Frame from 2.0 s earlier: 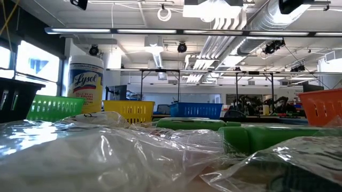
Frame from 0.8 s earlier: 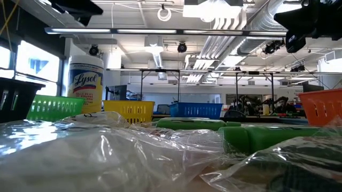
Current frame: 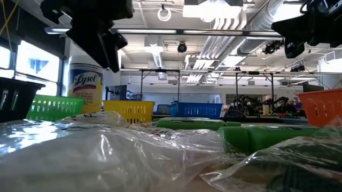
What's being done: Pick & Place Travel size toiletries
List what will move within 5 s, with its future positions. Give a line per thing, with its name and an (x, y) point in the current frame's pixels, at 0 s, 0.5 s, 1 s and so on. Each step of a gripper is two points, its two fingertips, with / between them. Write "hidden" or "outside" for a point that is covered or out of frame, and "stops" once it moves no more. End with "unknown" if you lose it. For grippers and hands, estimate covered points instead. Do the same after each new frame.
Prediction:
small white item in printed clear wrapper: (95, 122) (95, 122) (95, 122) (74, 85) (54, 48) (33, 11) hidden hidden hidden hidden hidden
robot's left gripper: (116, 72)/(108, 68) (129, 92)/(109, 89) (127, 119)/(105, 117) (118, 130)/(103, 129) (116, 101)/(114, 100) outside outside outside outside outside outside
robot's right gripper: (273, 26)/(273, 26) (279, 20)/(279, 20) (279, 19)/(279, 19) stops

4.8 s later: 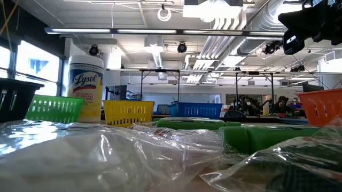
robot's left gripper: outside outside (98, 40)/(97, 39) (80, 19)/(80, 19) (71, 49)/(71, 49) (70, 49)/(70, 49) (72, 51)/(72, 51) (73, 49)/(73, 49) (76, 47)/(76, 47) stops
robot's right gripper: (280, 17)/(280, 17) (280, 16)/(280, 16) (280, 16)/(280, 16) (280, 20)/(280, 20) (279, 21)/(279, 21) (279, 23)/(279, 23) (272, 36)/(272, 36) (266, 46)/(266, 46) (258, 37)/(258, 37) (241, 47)/(241, 47) (224, 48)/(224, 48)

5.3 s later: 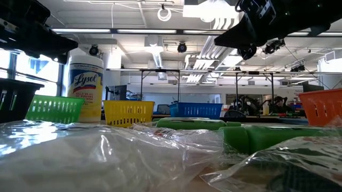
green travel bottle: (282, 142) (282, 142) (282, 142) (282, 142) (282, 142) (282, 142) (285, 141) (289, 140) (293, 141) stops
large white item in clear wrapper: (99, 161) (99, 161) (99, 161) (99, 161) (99, 161) (99, 161) (99, 161) (99, 161) (99, 162) (91, 164) (84, 166)
robot's right gripper: (214, 42)/(214, 42) (215, 36)/(215, 36) (216, 20)/(216, 20) (227, 29)/(227, 29) (257, 15)/(242, 26) outside/(244, 25) (322, 141)/(254, 134) (313, 171)/(258, 158) (290, 167)/(277, 164) outside outside

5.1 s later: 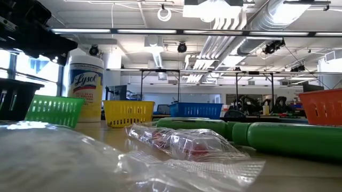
robot's left gripper: (76, 47)/(76, 47) (76, 48)/(76, 48) (76, 47)/(76, 47) (76, 47)/(76, 47) (77, 47)/(77, 47) (81, 48)/(81, 48) (81, 50)/(81, 50) stops
robot's right gripper: outside outside outside outside outside outside (282, 24)/(282, 24) (275, 38)/(275, 38) (272, 48)/(272, 48) (270, 54)/(270, 54) (263, 46)/(263, 46)

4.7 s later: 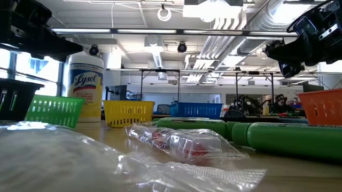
green travel bottle: (293, 141) (293, 141) (293, 141) (293, 141) (294, 141) (294, 141) (295, 141) (250, 110) (205, 78) (182, 70) (188, 91)
orange plastic basket: (327, 114) (327, 114) (327, 114) (327, 114) (330, 115) (332, 116) (335, 116) stops
robot's right gripper: (268, 56)/(268, 56) (258, 32)/(258, 32) (228, 56)/(228, 56) (218, 53)/(217, 62) (254, 97)/(257, 113) (272, 149)/(272, 157) (260, 151)/(255, 154) (209, 81)/(208, 98) (163, 23)/(166, 32) (174, 75)/(179, 79) (178, 93)/(183, 96)

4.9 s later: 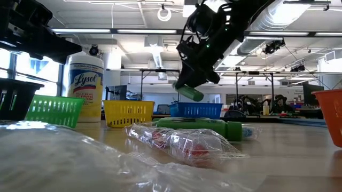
robot's left gripper: (80, 53)/(80, 53) (80, 53)/(80, 53) (80, 53)/(80, 53) (80, 53)/(80, 53) (80, 51)/(80, 51) (80, 51)/(80, 51) (80, 51)/(80, 51) (80, 53)/(80, 53) (87, 20)/(87, 20) (123, 16)/(123, 16) (121, 67)/(113, 62)
robot's right gripper: (177, 87)/(182, 91) (180, 110)/(186, 112) (179, 77)/(186, 84) outside outside outside (282, 32)/(282, 32) (288, 36)/(287, 36) (285, 37)/(285, 38) stops

